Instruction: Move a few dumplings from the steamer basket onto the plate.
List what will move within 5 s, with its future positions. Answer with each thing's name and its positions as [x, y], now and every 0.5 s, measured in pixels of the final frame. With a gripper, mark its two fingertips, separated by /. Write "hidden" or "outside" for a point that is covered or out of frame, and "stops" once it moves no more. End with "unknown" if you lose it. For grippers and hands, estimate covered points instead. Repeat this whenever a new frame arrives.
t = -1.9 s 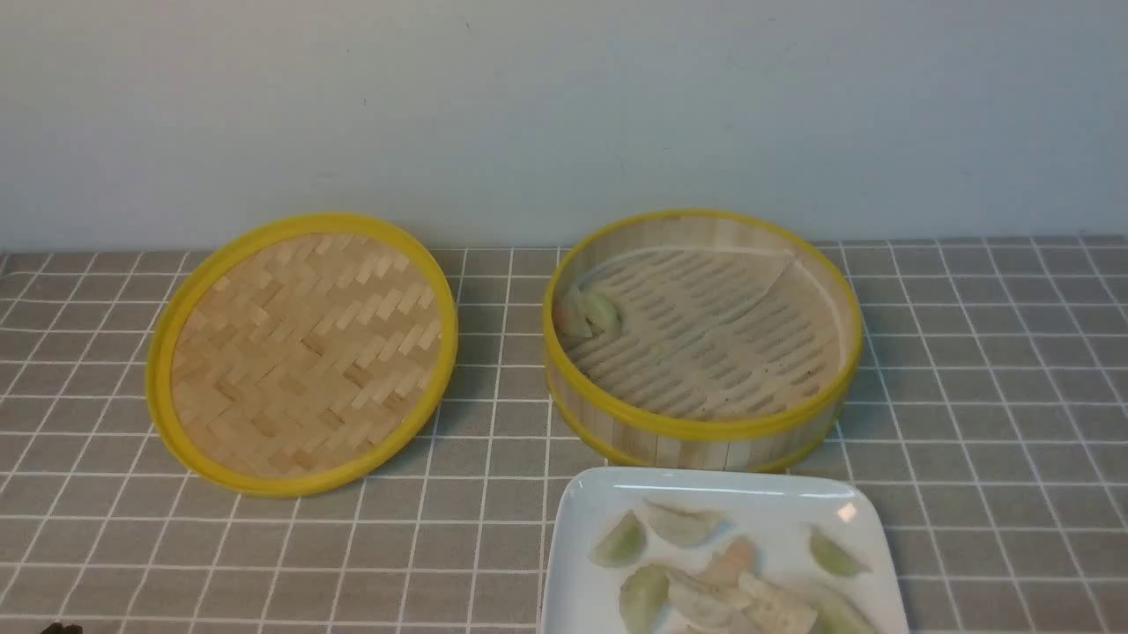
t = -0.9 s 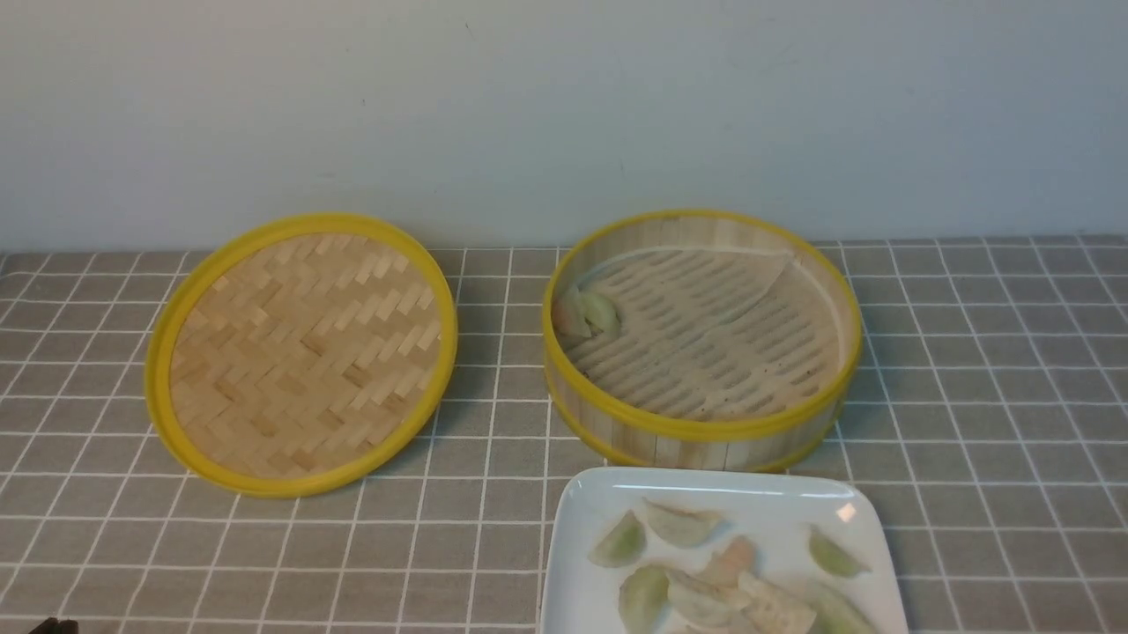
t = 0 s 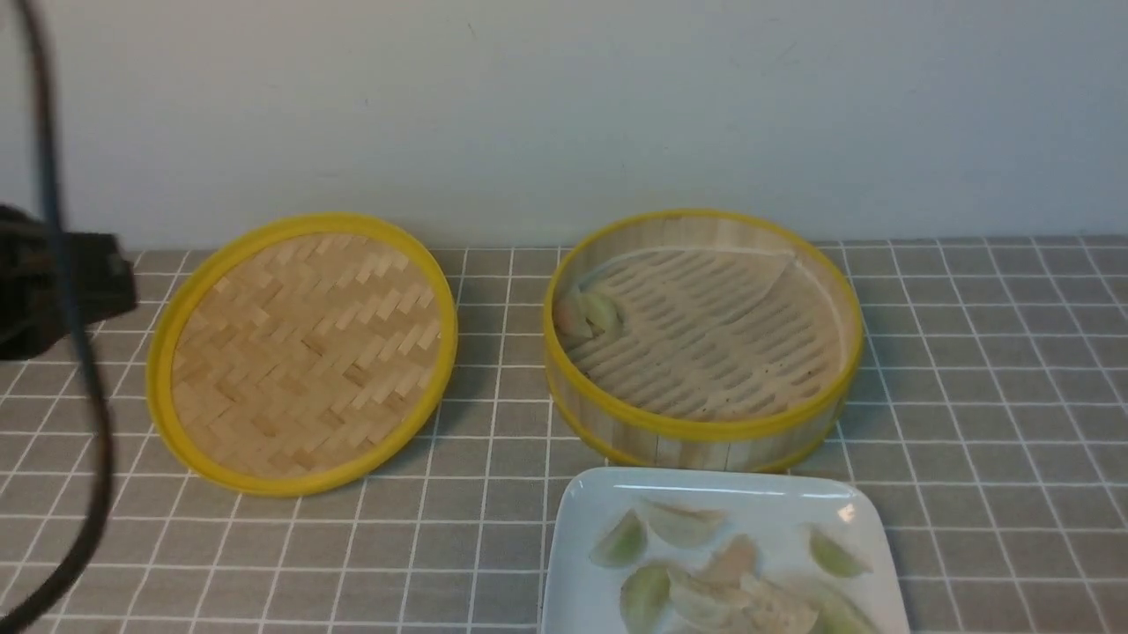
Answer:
green dumpling: [599, 312] [599, 312] [599, 312] [599, 312] [590, 317] [587, 329] [596, 339] [599, 343] [598, 343] [594, 342] hidden
robot's left gripper: [126, 289]/[126, 289] [501, 226]/[501, 226] [618, 258]/[618, 258] [616, 275]/[635, 293] [594, 293]/[629, 332] [601, 302]/[619, 322] [646, 228]/[646, 228] [605, 309]/[617, 312] [581, 344]/[622, 351] [582, 347]/[611, 353] [590, 309]/[610, 315]

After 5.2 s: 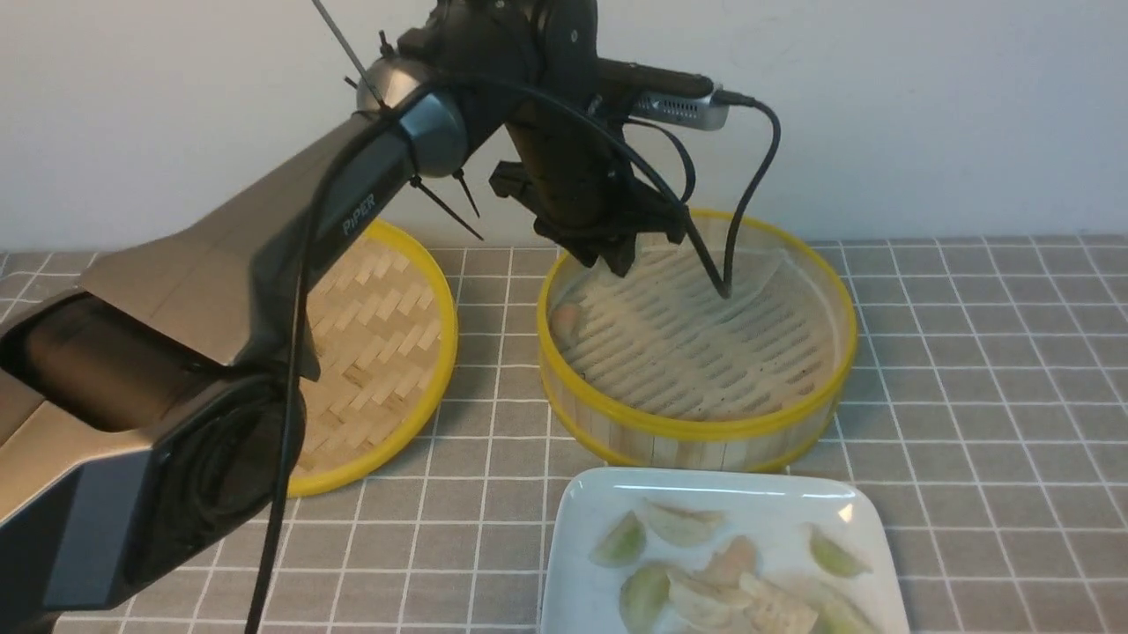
green dumpling: hidden hidden [719, 534] [719, 560] stops
pale pink dumpling: [566, 322] [566, 322] hidden [566, 322] [566, 322] [566, 322] [566, 322] [580, 323] [608, 324] hidden hidden
robot's left gripper: [601, 261]/[622, 267] [617, 330]/[640, 337] [701, 524]/[723, 539] [675, 425]/[733, 463] [567, 273]/[622, 297] [571, 299]/[621, 327] [569, 300]/[616, 330] [594, 304]/[643, 330] [625, 292]/[675, 322] [588, 314]/[636, 340] [600, 297]/[618, 306]

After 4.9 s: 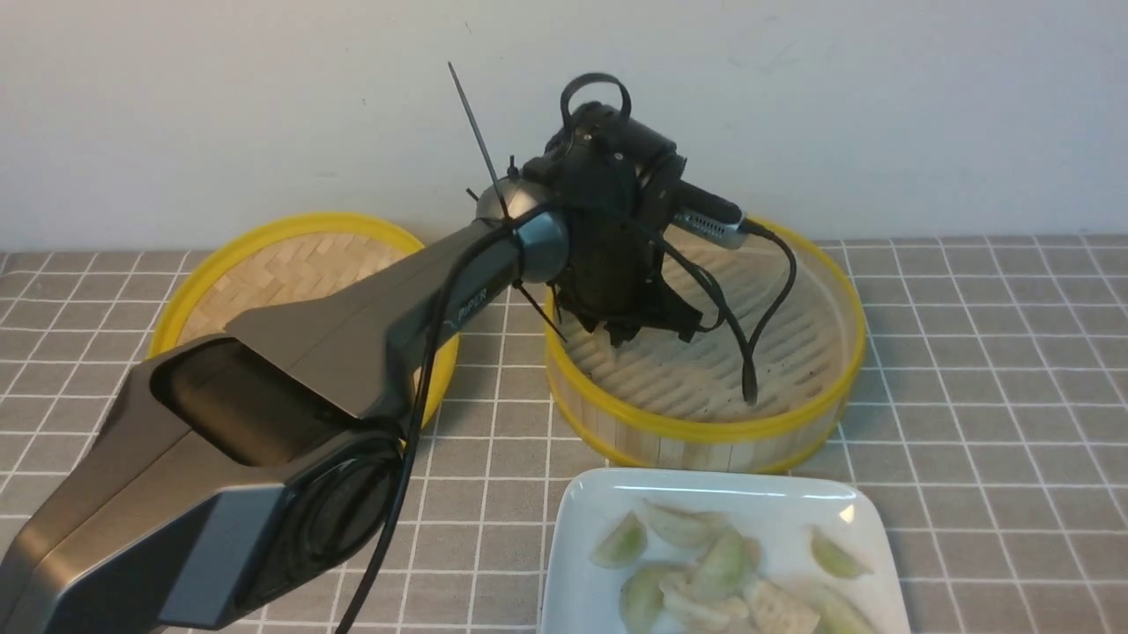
pale pink dumpling: hidden [608, 305] [608, 439] [608, 606] stops
robot's left gripper: [602, 323]/[620, 332] [618, 214]/[642, 222] [585, 591]/[609, 607] [579, 542]/[635, 583] [586, 257]/[586, 257] [124, 84]/[124, 84] outside [81, 621]/[81, 621] outside stops

